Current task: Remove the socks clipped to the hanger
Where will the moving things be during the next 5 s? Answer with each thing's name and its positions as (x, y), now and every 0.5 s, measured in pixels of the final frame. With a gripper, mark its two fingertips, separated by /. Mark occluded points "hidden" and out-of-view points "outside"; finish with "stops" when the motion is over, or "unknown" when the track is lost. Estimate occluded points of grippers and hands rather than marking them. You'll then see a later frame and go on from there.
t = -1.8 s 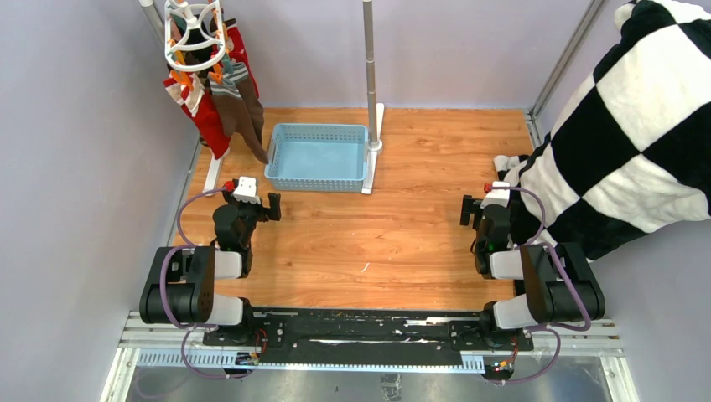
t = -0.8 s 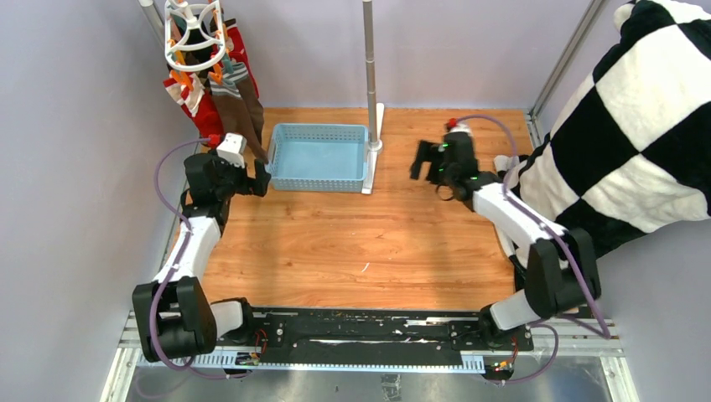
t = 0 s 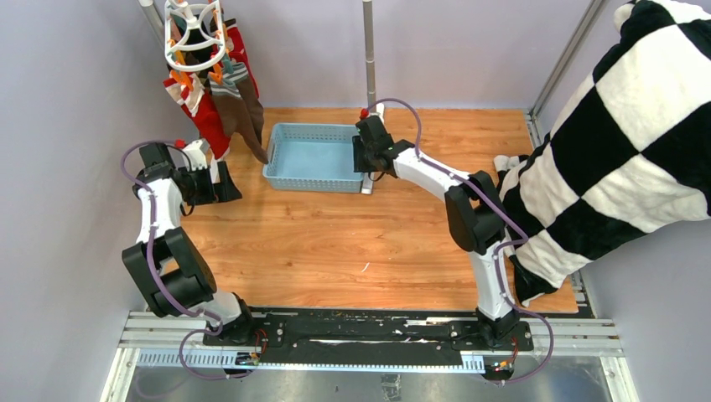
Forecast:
light blue plastic basket: (314, 157) (312, 194) (314, 216) (314, 217) (314, 217) (314, 217) (314, 217) (314, 217) (319, 217) (339, 217) (351, 218)
metal rack with white feet: (278, 91) (278, 91) (278, 91) (278, 91) (293, 92) (319, 94) (355, 94) (363, 94) stops
white round clip hanger: (194, 36) (194, 36) (194, 36) (194, 36) (210, 36) (237, 38) (281, 34) (291, 35) stops
brown sock with striped cuff: (238, 114) (238, 114) (238, 114) (238, 114) (246, 116) (259, 119) (301, 119) (305, 116) (319, 120) (321, 118) (314, 119)
brown sock with striped cuff: (249, 103) (249, 103) (249, 103) (249, 103) (257, 104) (273, 105) (317, 106) (322, 104) (335, 108) stops
red snowflake sock: (203, 115) (203, 115) (203, 115) (203, 115) (212, 116) (226, 117) (270, 114) (274, 113) (286, 114) stops
red patterned sock: (243, 63) (243, 63) (243, 63) (243, 63) (253, 64) (269, 65) (314, 65) (322, 67) (333, 67) stops
dark argyle sock: hidden hidden hidden hidden hidden (220, 104) (261, 103) (260, 101) hidden (274, 100) (277, 101)
left gripper: (224, 161)/(241, 198) (222, 162)/(237, 199) (218, 159)/(231, 196) (219, 162)/(230, 199) (219, 164)/(229, 202) (219, 165)/(228, 203) (223, 168)/(234, 205) (225, 168)/(238, 204) (225, 166)/(239, 203) (229, 167)/(244, 203) (234, 165)/(250, 203)
right gripper: (354, 137)/(355, 172) (354, 164)/(360, 199) (358, 183)/(360, 221) (360, 150)/(360, 181) (378, 144)/(376, 170) (408, 158)/(405, 181) (415, 156)/(411, 184) (390, 152)/(386, 189) (368, 175)/(368, 209) (387, 186)/(386, 217) (387, 168)/(384, 208)

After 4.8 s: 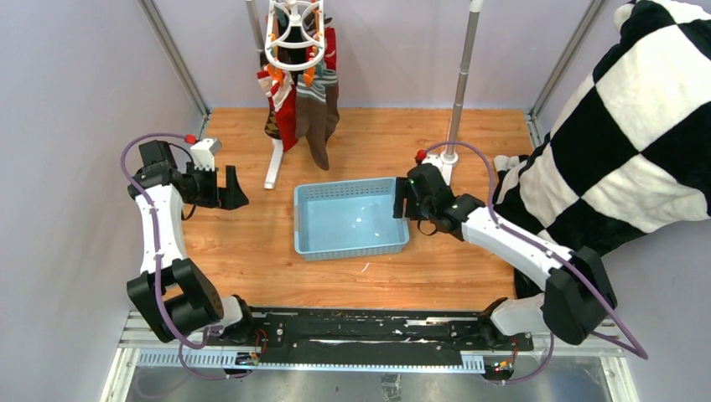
brown sock with striped cuff: (312, 120) (317, 118) (321, 117) (328, 117) (330, 117) (329, 117) (328, 122) (318, 131) (311, 146) (307, 150) (305, 151)
red snowflake sock: (283, 111) (287, 112) (291, 113) (295, 114) (297, 114) (297, 115) (295, 115) (289, 114) (282, 113) (278, 113) (274, 113)
left gripper: (233, 165)/(249, 203) (235, 165)/(252, 202) (237, 164)/(254, 201) (251, 159)/(269, 197) (260, 150)/(282, 189) (261, 142)/(287, 180) (263, 145)/(284, 184) (263, 139)/(285, 179) (262, 120)/(294, 164) (260, 120)/(295, 164) (276, 141)/(295, 166)
right gripper: (398, 178)/(394, 219) (365, 148)/(362, 186) (333, 118)/(330, 153) (335, 127)/(327, 149) (347, 123)/(329, 144) (358, 107)/(333, 134) (343, 112)/(329, 130) (324, 136)/(320, 142) (315, 151)/(312, 157) (310, 153)/(307, 159) (313, 116)/(295, 132)

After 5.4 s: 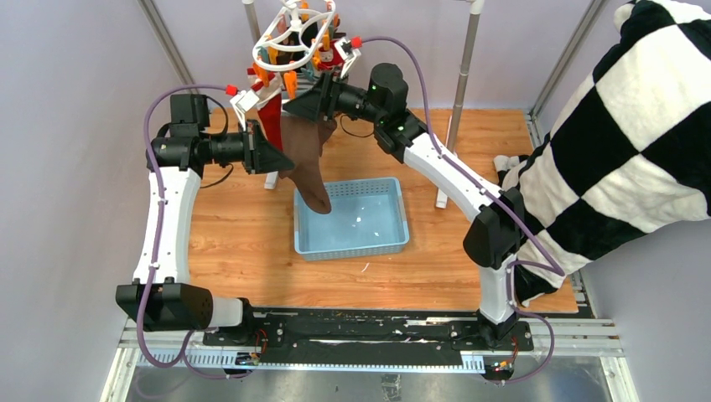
brown sock with striped cuff: (303, 152) (300, 160) (297, 168) (293, 187) (293, 185) (295, 182) (302, 192) (332, 220) (369, 224) stops
red snowflake sock: (271, 113) (275, 113) (278, 113) (280, 113) (279, 113) (283, 114) (283, 112) (286, 113) stops
left gripper: (291, 162)/(294, 168) (291, 162)/(294, 167) (290, 162)/(294, 167) (289, 164)/(292, 169) (288, 168)/(291, 173) (287, 167)/(291, 173) (282, 161)/(294, 177) (269, 142)/(295, 183) (268, 144)/(292, 184) (264, 143)/(289, 183) (262, 145)/(288, 186)
right gripper: (315, 80)/(283, 107) (307, 75)/(283, 94) (298, 70)/(283, 82) (310, 69)/(285, 89) (344, 126)/(309, 160) (306, 159)/(302, 178) (315, 181)/(311, 187) (340, 203)/(338, 213) (376, 184)/(378, 215) (375, 176)/(375, 212) (364, 100)/(350, 128)

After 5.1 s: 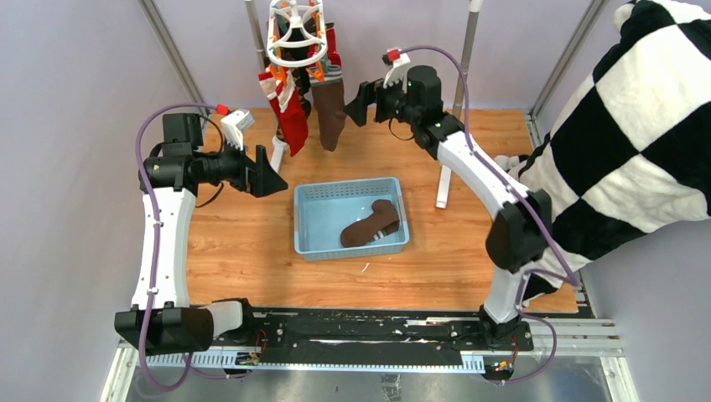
brown sock with striped cuff: (329, 110) (330, 108) (326, 116) (324, 134) (306, 143) (301, 147) (297, 149) stops
red snowflake sock: (290, 114) (291, 115) (290, 115) (282, 112) (265, 109) stops
red patterned sock: (333, 69) (334, 68) (333, 69) (332, 75) (328, 87) stops
dark argyle sock: (302, 94) (303, 94) (302, 94) (298, 95) (287, 98) hidden hidden hidden hidden hidden hidden
left gripper: (262, 145)/(288, 187) (263, 146)/(289, 189) (263, 144)/(289, 187) (263, 136)/(292, 180) (266, 134)/(298, 178) (279, 157)/(299, 185) (292, 180)/(295, 185) stops
right gripper: (362, 84)/(344, 110) (351, 102)/(334, 121) (333, 119)/(329, 125) (324, 139)/(320, 145) (308, 153)/(305, 158) (301, 148)/(296, 155) (308, 126)/(292, 143) (319, 86)/(288, 116) (315, 63)/(284, 89) (305, 57)/(281, 74) (297, 60)/(281, 70)

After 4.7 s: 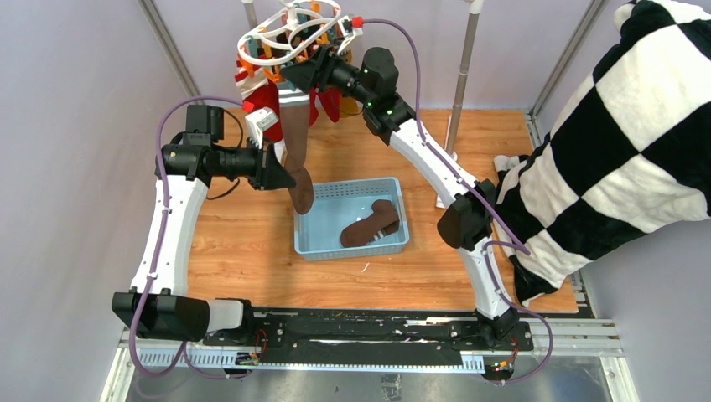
brown sock with striped cuff: (295, 150) (295, 149) (295, 149) (293, 206) (300, 198) (299, 194) (294, 193) (297, 194) (309, 197) (338, 210) (358, 219)
red snowflake sock: (261, 107) (260, 106) (259, 106) (264, 109) (268, 106) (273, 109) (276, 109) (280, 110) (284, 112) (288, 113) (290, 113)
mustard yellow sock: (348, 80) (347, 81) (347, 82) (348, 85) (346, 76) (342, 79) (341, 76) (340, 76) (338, 76) (336, 76) (331, 76)
left gripper: (293, 180)/(297, 185) (293, 179)/(296, 185) (292, 179)/(296, 184) (293, 184)/(297, 190) (293, 188)/(297, 193) (294, 185)/(298, 190) (294, 182)/(298, 188) (294, 183)/(298, 189) (279, 163)/(296, 190) (261, 143)/(280, 178) (245, 129)/(265, 170)
right gripper: (300, 60)/(280, 72) (294, 60)/(281, 69) (289, 60)/(282, 65) (304, 57)/(278, 72) (324, 142)/(313, 161) (311, 183)/(303, 203) (316, 184)/(304, 213) (315, 181)/(303, 207) (317, 188)/(314, 201) (343, 188)/(344, 216) (354, 182)/(357, 218)

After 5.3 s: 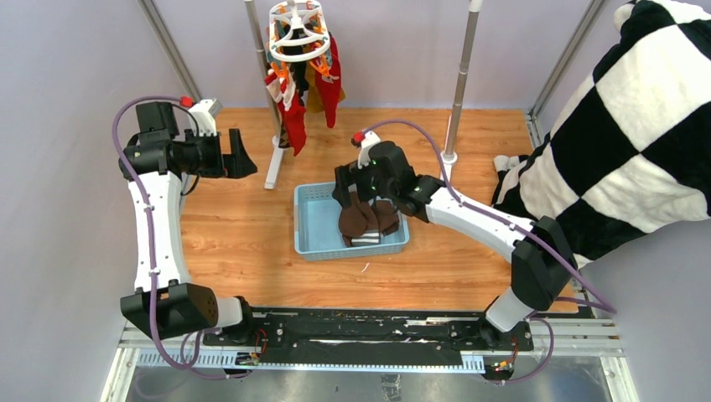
red snowflake sock: (291, 113) (295, 112) (296, 112) (297, 119) (293, 138) (291, 148) stops
left gripper: (237, 129)/(257, 170) (230, 130)/(251, 173) (231, 133)/(255, 175) (232, 134)/(262, 175) (240, 128)/(275, 170) (255, 132)/(285, 168) (271, 148)/(290, 171) (288, 165)/(294, 174) stops
right gripper: (338, 168)/(338, 203) (316, 130)/(315, 164) (300, 122)/(305, 149) (298, 120)/(300, 133) (295, 128)/(292, 133) (296, 122)/(288, 130) (302, 106)/(286, 119) (308, 90)/(285, 108) (299, 82)/(287, 105) (283, 77)/(290, 105) (277, 73)/(291, 101)

